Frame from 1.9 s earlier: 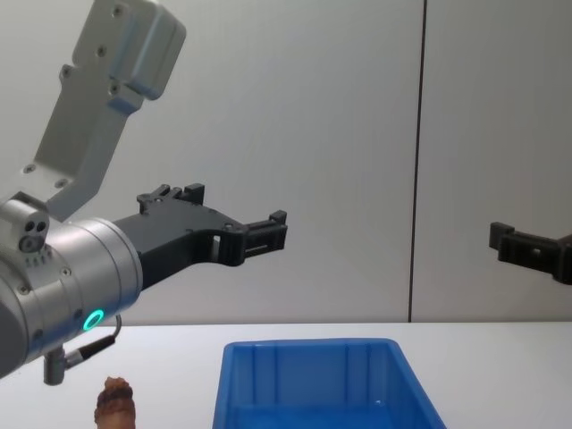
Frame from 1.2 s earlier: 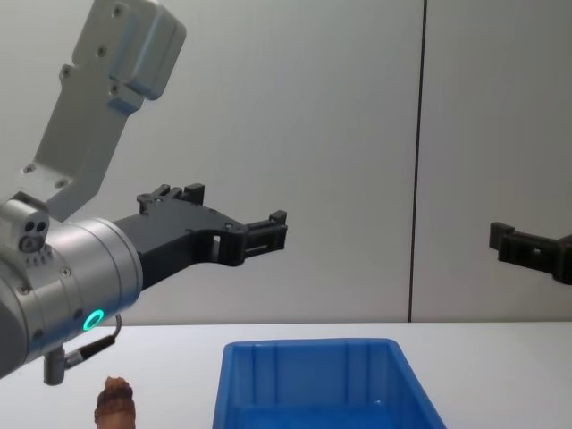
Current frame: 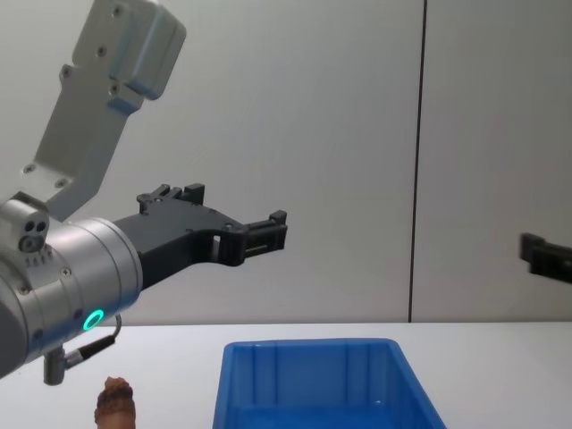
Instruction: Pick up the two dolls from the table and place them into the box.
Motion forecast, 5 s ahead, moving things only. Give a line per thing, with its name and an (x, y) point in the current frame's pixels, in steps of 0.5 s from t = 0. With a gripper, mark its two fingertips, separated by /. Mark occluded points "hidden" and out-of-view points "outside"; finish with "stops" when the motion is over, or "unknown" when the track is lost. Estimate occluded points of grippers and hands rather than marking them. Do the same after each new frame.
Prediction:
pink toy pig: hidden hidden hidden hidden hidden hidden hidden (568, 416) (566, 387) (548, 321) (489, 270)
robot's right gripper: (526, 257)/outside outside outside outside outside outside outside outside outside (536, 357)/(566, 352) (469, 300)/(497, 292)

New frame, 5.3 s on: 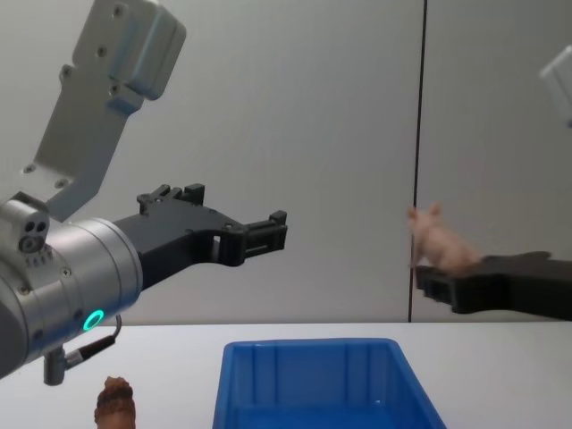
pink toy pig: (442, 248) (366, 268) hidden hidden hidden hidden hidden hidden hidden hidden hidden
robot's right gripper: (424, 286)/(450, 279) (348, 305)/(372, 299) (321, 341)/(346, 335) (300, 356)/(354, 343) (320, 347)/(387, 331) (424, 354)/(493, 338) (494, 392)/(570, 375) outside outside outside outside

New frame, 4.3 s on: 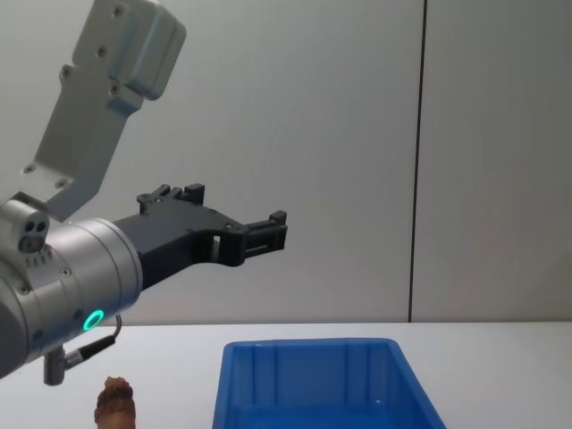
blue rounded doll: hidden hidden hidden hidden (512, 411) (489, 339) (435, 289) (388, 307) (367, 345) (362, 358) (361, 365)
robot's right gripper: outside outside outside outside outside (469, 348)/(491, 341) (403, 289)/(420, 283) (365, 321)/(377, 318) (345, 360)/(356, 357) (339, 371)/(350, 369) (338, 375)/(348, 372)

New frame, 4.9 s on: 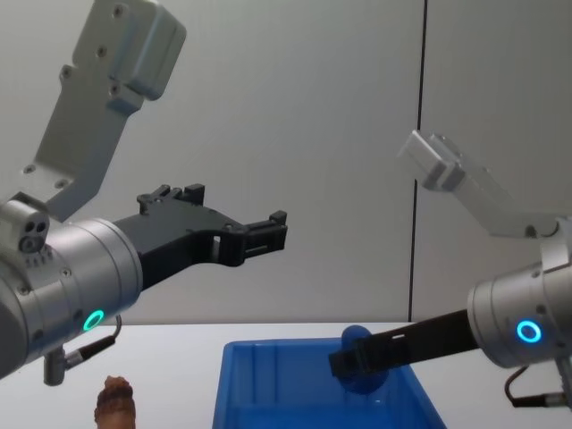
blue rounded doll: (360, 361) (365, 382) (369, 403) (373, 420) stops
robot's left gripper: (201, 194)/(277, 222) (201, 194)/(277, 222) (201, 194)/(277, 222) (201, 194)/(277, 222) (201, 194)/(277, 222) (200, 194)/(276, 221) (164, 208)/(239, 235) (101, 265)/(178, 289) (72, 340)/(151, 361) (83, 398)/(160, 414) (79, 424)/outside
robot's right gripper: (338, 374)/(348, 372) (332, 376)/(350, 372) (315, 381)/(363, 370) (327, 358)/(390, 346) (403, 300)/(467, 299) (533, 256)/outside outside outside outside stops

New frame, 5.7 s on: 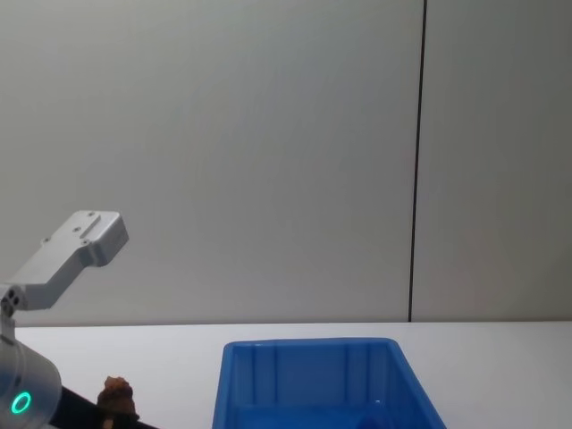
brown toy lion: (115, 410) (115, 410) (109, 411) (115, 404) (127, 349) (168, 266) (228, 230) (279, 247) (308, 340) (314, 409) (300, 415)
robot's left gripper: outside outside outside outside (111, 368)/(139, 372) (160, 277)/(187, 280) (220, 236)/(245, 238) (276, 256)/(299, 256) (305, 311)/(332, 308) (302, 329)/(356, 322) (273, 286)/(334, 280)

